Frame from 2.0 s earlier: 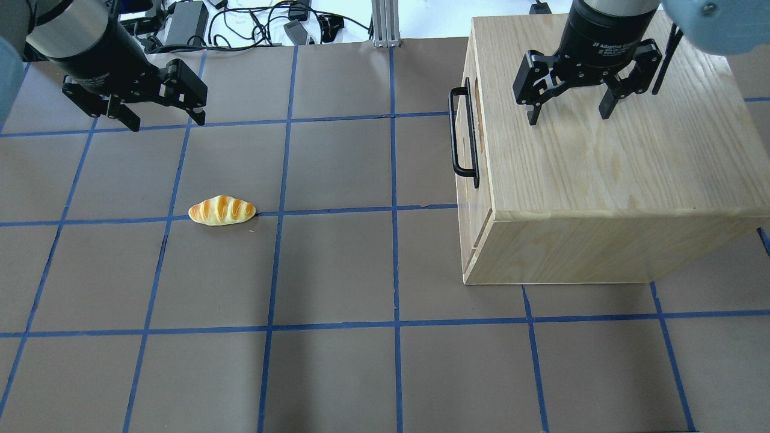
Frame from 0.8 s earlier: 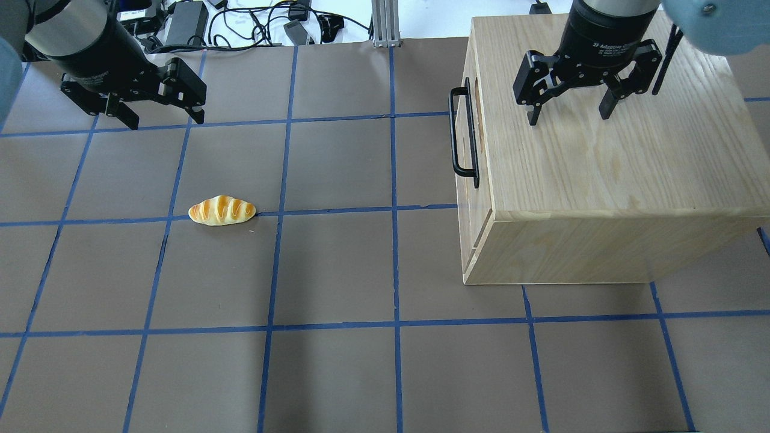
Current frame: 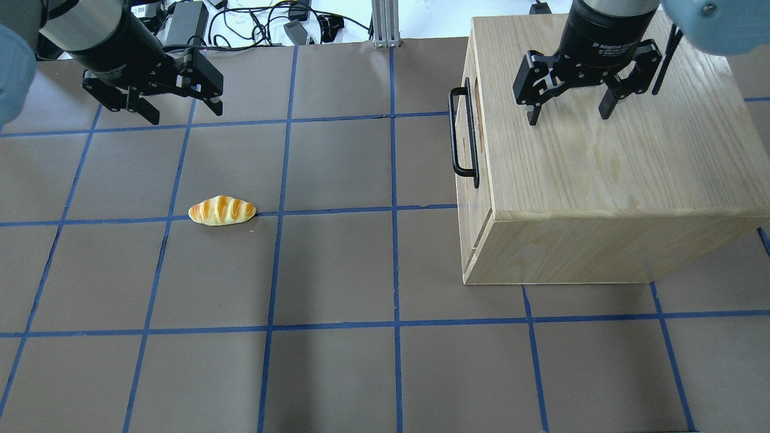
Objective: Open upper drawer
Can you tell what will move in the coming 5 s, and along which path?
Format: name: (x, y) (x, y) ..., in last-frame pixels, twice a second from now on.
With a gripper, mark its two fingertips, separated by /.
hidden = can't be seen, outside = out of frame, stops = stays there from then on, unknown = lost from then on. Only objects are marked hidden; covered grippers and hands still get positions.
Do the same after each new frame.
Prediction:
wooden upper drawer with black handle: (573, 136) (573, 136) (573, 136) (573, 136) (573, 136) (573, 136) (573, 136) (571, 136) (565, 136) (560, 136) (556, 136)
robot's left gripper: (160, 119)/(219, 111) (251, 112)/(307, 100) (337, 119)/(391, 101) (384, 133)/(435, 115) (407, 144)/(458, 125) (413, 149)/(463, 131) (413, 151)/(463, 134) (411, 155)/(461, 138) (408, 157)/(458, 141) (393, 156)/(444, 141) (389, 153)/(440, 138)

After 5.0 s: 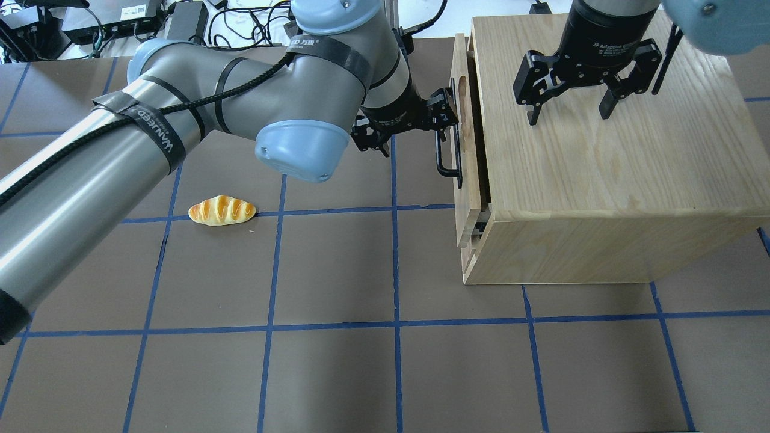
wooden upper drawer with black handle: (556, 136) (543, 136) (529, 136) (516, 137) (503, 137) (495, 137) stops
robot's left gripper: (388, 153)/(440, 138) (378, 154)/(429, 140) (361, 153)/(411, 140) (353, 155)/(404, 142) (334, 152)/(386, 140) (318, 149)/(369, 137) (297, 143)/(349, 130) (305, 143)/(356, 128) (317, 146)/(368, 130) stops

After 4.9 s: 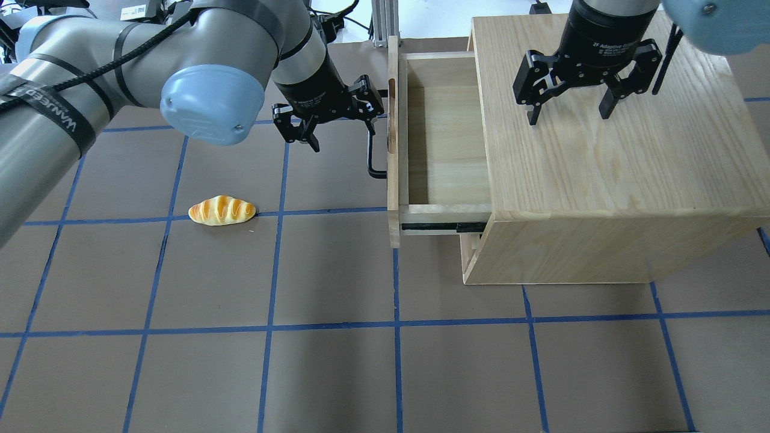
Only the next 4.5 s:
wooden upper drawer with black handle: (488, 137) (488, 137) (488, 137) (484, 137) (479, 137) (474, 137) stops
robot's left gripper: (320, 147)/(370, 131) (328, 144)/(378, 128) (327, 144)/(376, 128) (321, 145)/(370, 130) (315, 143)/(365, 129) (308, 142)/(358, 129) (298, 137)/(350, 124) (251, 115)/(308, 100) (152, 109)/(214, 102) (129, 119)/(192, 113)

